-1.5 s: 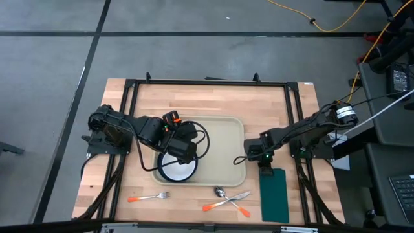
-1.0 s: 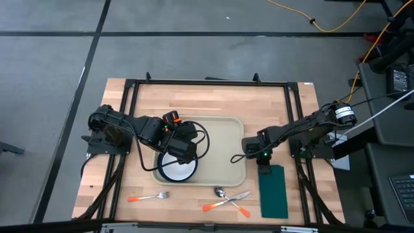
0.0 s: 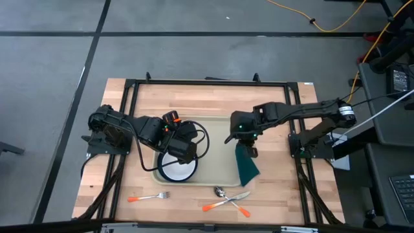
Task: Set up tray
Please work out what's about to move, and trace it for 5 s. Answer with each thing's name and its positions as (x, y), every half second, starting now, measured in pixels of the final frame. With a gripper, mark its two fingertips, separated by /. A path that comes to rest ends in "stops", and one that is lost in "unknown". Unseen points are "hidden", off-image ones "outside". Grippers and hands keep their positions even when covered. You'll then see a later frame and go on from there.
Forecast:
dark green napkin: (246, 164) (242, 158) (238, 152) (241, 165) (233, 165) (228, 164) (226, 162) (226, 161) (225, 160) (226, 158) (226, 156)
robot's right gripper: (238, 146)/(238, 146) (235, 140)/(235, 140) (247, 139)/(247, 139) (251, 146)/(251, 146) (241, 157)/(241, 157) (234, 153)/(234, 153) (229, 140)/(229, 140) (229, 142)/(229, 142) (223, 140)/(223, 140) (222, 136)/(222, 136) (221, 136)/(221, 136)

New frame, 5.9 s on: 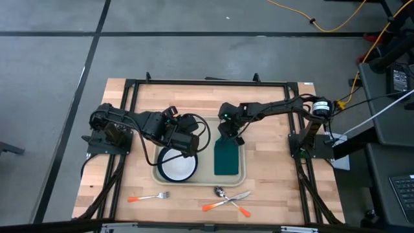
robot's left gripper: (187, 125)/(192, 133) (187, 125)/(192, 133) (187, 125)/(192, 133) (187, 125)/(192, 133) (187, 125)/(192, 133) (188, 126)/(192, 134) (187, 126)/(192, 135) (188, 123)/(192, 131) (188, 121)/(191, 130) (195, 134)/(197, 144) (211, 181)/(213, 190)
robot's right gripper: (221, 137)/(221, 137) (218, 134)/(218, 134) (219, 133)/(219, 132) (219, 133)/(218, 131) (219, 134)/(218, 131) (219, 133)/(217, 128) (217, 116)/(217, 109) (233, 127)/(234, 120) (240, 161)/(241, 154) (236, 196)/(239, 189) (259, 188)/(262, 182)

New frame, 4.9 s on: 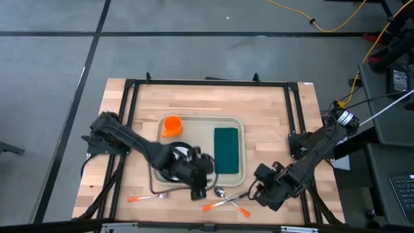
robot's left gripper: (210, 172)/(211, 181) (217, 201)/(218, 208) (216, 204)/(217, 211) (217, 200)/(219, 207) (218, 202)/(219, 208) (217, 202)/(218, 208) (217, 202)/(217, 204) (218, 204)/(218, 205) (220, 205)/(220, 205) (221, 204)/(221, 205) (222, 202)/(223, 203)
robot's right gripper: (257, 188)/(261, 182) (260, 188)/(263, 181) (263, 192)/(265, 185) stops

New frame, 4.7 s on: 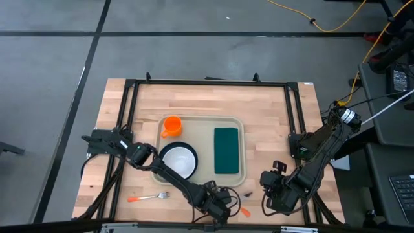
orange-handled knife: (228, 202) (229, 199) (230, 199) (230, 196) (229, 200) (228, 197) (227, 195) (226, 193) (225, 192) (225, 191) (224, 187)
robot's left gripper: (222, 203)/(222, 203) (223, 200)/(224, 201) (224, 201)/(224, 202) (223, 197)/(223, 198) (222, 201)/(222, 202) (224, 195)/(224, 196) (224, 192)/(224, 192) (222, 192)/(222, 193) (221, 192)/(221, 193) (221, 192)/(221, 192) (213, 186)/(213, 186)
robot's right gripper: (263, 191)/(265, 183) (263, 190)/(265, 182) (264, 186)/(267, 178) (259, 187)/(262, 179) (261, 203)/(256, 188) (252, 194)/(248, 184) (250, 195)/(247, 187) (251, 195)/(248, 187) (250, 193)/(249, 191) (249, 193)/(249, 192) (258, 183)/(258, 183)

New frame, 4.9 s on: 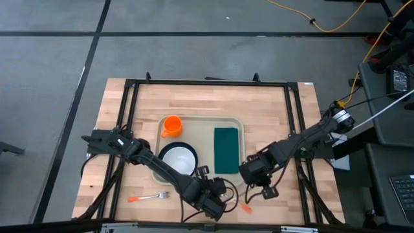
orange-handled knife: (224, 190) (223, 176) (222, 162) (228, 155) (231, 149) (232, 146) (233, 145) (234, 144) (237, 145) stops
robot's left gripper: (214, 188)/(214, 188) (205, 178)/(205, 179) (205, 160)/(205, 161) (221, 157)/(222, 160) (216, 153)/(218, 160) (212, 154)/(213, 158) (214, 156)/(214, 157) (213, 160)/(213, 161) (234, 173)/(234, 173) (234, 166)/(234, 166) (234, 164)/(234, 164)
robot's right gripper: (257, 187)/(257, 186) (258, 158)/(258, 158) (244, 149)/(244, 149) (245, 139)/(245, 139) (248, 135)/(248, 135) (248, 135)/(248, 135) (249, 135)/(248, 133) (257, 116)/(256, 114) (286, 84)/(287, 81) (300, 77)/(301, 75) (297, 78)/(298, 75)

